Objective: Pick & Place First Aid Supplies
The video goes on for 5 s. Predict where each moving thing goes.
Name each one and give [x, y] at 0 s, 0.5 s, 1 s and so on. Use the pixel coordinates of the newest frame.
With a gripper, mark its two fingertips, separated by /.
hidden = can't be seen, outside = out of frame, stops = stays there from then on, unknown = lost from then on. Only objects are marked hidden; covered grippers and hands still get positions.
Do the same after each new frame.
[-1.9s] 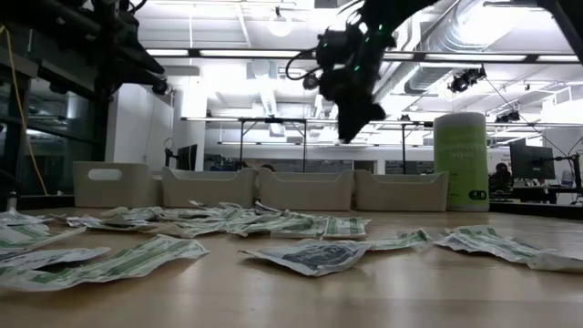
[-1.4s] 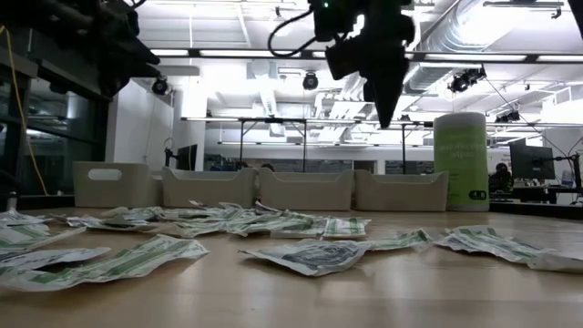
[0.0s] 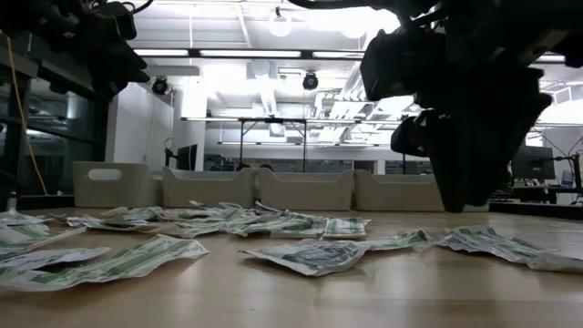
green-striped bandage packet: [517, 250] [517, 250] [523, 231] [527, 226] [502, 236] [467, 208] [425, 155] [397, 164] [396, 213] [396, 220] [396, 220]
robot's right gripper: [474, 204]/[455, 210] [491, 211]/[466, 215] [492, 238]/[469, 239] [481, 240]/[478, 240] [462, 221]/[462, 221] [434, 172]/[434, 172] [391, 111]/[391, 111] [394, 83]/[394, 83] [386, 87]/[386, 87] [387, 154]/[387, 154] [401, 191]/[399, 195]

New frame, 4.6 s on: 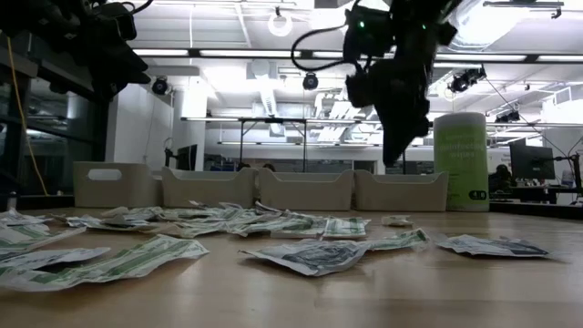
green-striped bandage packet: [396, 220] [396, 220] [397, 220] [396, 219] [393, 218] [388, 189] [387, 160] [389, 167] [385, 178] [387, 182] hidden
robot's left gripper: [149, 81]/[147, 69] [149, 82]/[147, 71] [150, 85]/[148, 74] [146, 88]/[145, 77] [145, 90]/[143, 79] [145, 90]/[143, 79] [147, 94]/[147, 83] [157, 85]/[158, 74] [158, 89]/[161, 80] [168, 78]/[171, 69] [167, 78]/[169, 68]
robot's right gripper: [388, 163]/[388, 164] [404, 196]/[400, 198] [396, 210]/[394, 208] [408, 238]/[405, 235] [406, 236]/[406, 236] [396, 185]/[396, 185] [398, 139]/[398, 139] [398, 168]/[398, 168] [388, 178]/[392, 178] [380, 169]/[394, 174] [382, 148]/[397, 155]

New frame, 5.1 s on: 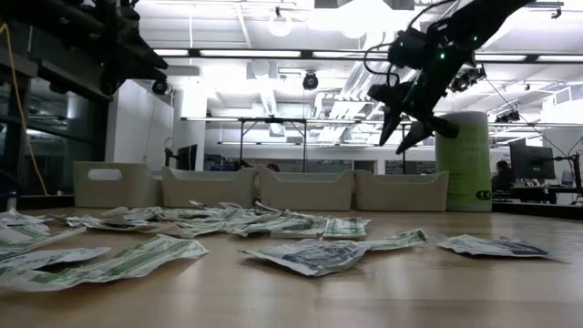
white packet with dark print: [495, 246] [495, 246] [495, 246] [495, 246] [495, 245] [495, 244] [495, 243] [468, 212] [434, 172] [391, 135] [328, 116]
robot's left gripper: [166, 78]/[167, 68] [161, 75]/[160, 64] [159, 68]/[156, 57] [154, 71]/[151, 59] [148, 78]/[145, 67] [146, 82]/[143, 70] [146, 87]/[144, 76] stops
robot's right gripper: [381, 146]/[396, 153] [364, 128]/[377, 142] [410, 109]/[423, 131] [477, 131]/[469, 155] [523, 218]/[494, 230] [517, 277]/[487, 270] [527, 287]/[502, 276] [528, 285]/[528, 284] [519, 212]/[519, 212] [395, 135]/[395, 135] [333, 117]/[333, 117]

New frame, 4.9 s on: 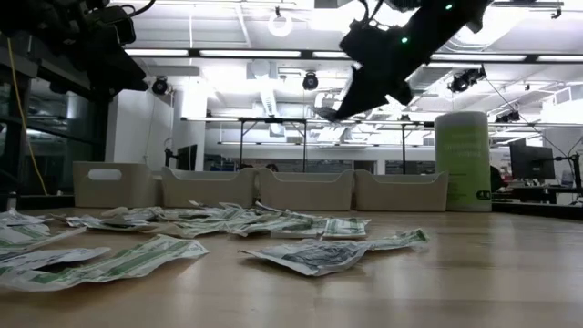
white packet with dark print: [329, 114] [322, 125] [303, 149] [303, 169] hidden hidden hidden hidden hidden hidden hidden
robot's left gripper: [146, 88]/[144, 78] [147, 88]/[145, 77] [152, 88]/[153, 76] [153, 90]/[155, 79] [153, 90]/[155, 79] [152, 91]/[154, 80] [151, 87]/[151, 76] [149, 80]/[147, 68] [148, 78]/[145, 66] [142, 83]/[140, 71] [138, 87]/[136, 74]
robot's right gripper: [338, 118]/[338, 118] [330, 127]/[330, 127] [311, 149]/[311, 149] [312, 165]/[312, 165] [318, 169]/[318, 167] [333, 147]/[337, 152] [373, 163]/[379, 169] [376, 178]/[388, 189] [412, 210]/[427, 223] [398, 226]/[414, 240] [408, 240]/[424, 255]

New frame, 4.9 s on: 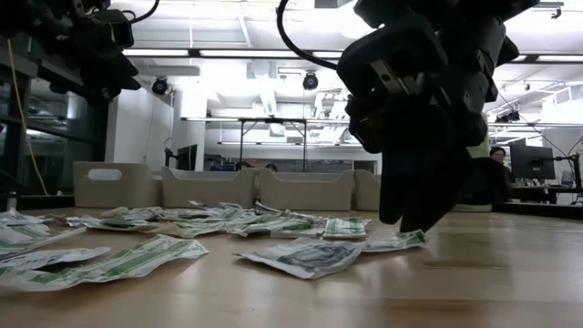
green-striped bandage packet: [377, 244] [390, 252] [407, 220] [388, 128] [385, 127] [394, 137] [387, 163] hidden hidden hidden hidden
robot's right gripper: [403, 236]/[420, 252] [436, 257]/[436, 257] [420, 198]/[420, 198] [406, 105]/[406, 105] [399, 112]/[399, 112] [410, 122]/[410, 122] [396, 154]/[396, 154] [391, 164]/[393, 164] [372, 155]/[381, 158] [345, 143]/[352, 149] [343, 124]/[348, 133]

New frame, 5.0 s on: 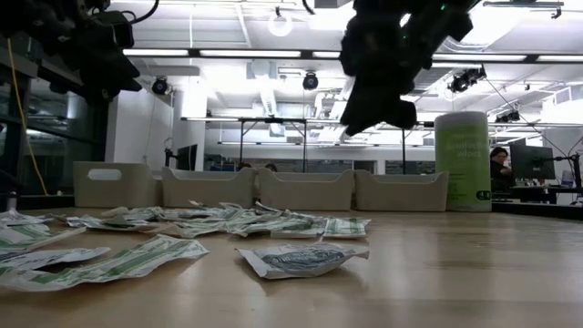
white packet with dark print: [300, 261] [300, 261] [300, 261] [299, 261] [299, 260] [298, 259] [293, 257] [293, 251] [289, 248] [313, 227] [306, 167]
robot's left gripper: [140, 88]/[138, 76] [138, 86]/[135, 73] [133, 90]/[131, 77] [131, 91]/[129, 78] stops
robot's right gripper: [343, 124]/[348, 133] [357, 84]/[352, 101] [328, 109]/[304, 126] [342, 234]/[312, 226] [341, 244]/[314, 234] [323, 230]/[301, 227] [330, 291]/[310, 276] [363, 317]/[353, 308] [360, 313]/[360, 313] [340, 219]/[340, 219] [323, 162]/[323, 162]

